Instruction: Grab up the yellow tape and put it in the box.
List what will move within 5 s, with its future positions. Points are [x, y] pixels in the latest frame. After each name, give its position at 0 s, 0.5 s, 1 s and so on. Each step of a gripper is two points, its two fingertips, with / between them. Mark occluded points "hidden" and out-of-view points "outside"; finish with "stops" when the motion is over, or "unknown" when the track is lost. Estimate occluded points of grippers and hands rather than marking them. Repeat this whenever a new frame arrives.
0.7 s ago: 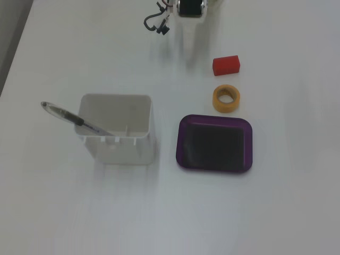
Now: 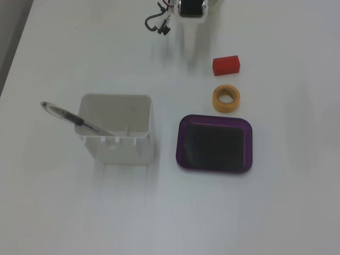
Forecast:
yellow tape roll: [226, 99] [226, 99] [226, 99] [226, 99] [226, 99] [226, 99] [226, 99] [226, 99] [227, 99] [218, 107] [208, 120]
gripper: [190, 60]/[190, 60] [190, 60]/[190, 60] [190, 60]/[190, 60] [189, 54]/[189, 54] [187, 45]/[188, 45] [212, 57]/[214, 59] [222, 70]/[227, 75] [222, 84]/[226, 89] [221, 91]/[226, 97] [212, 101]/[212, 102] [207, 106]/[207, 106]

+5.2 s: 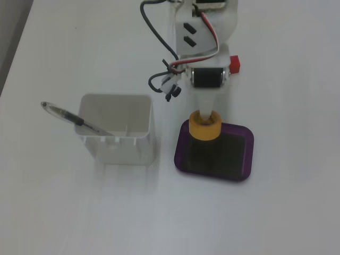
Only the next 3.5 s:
yellow tape roll: [205, 125] [205, 132] [205, 135] [205, 139] stops
gripper: [207, 113]/[207, 114] [207, 120]/[207, 121] [207, 118]/[207, 124] [209, 3]/[210, 3] [204, 16]/[204, 17] [202, 49]/[202, 50] [201, 56]/[201, 58] [201, 56]/[201, 56]

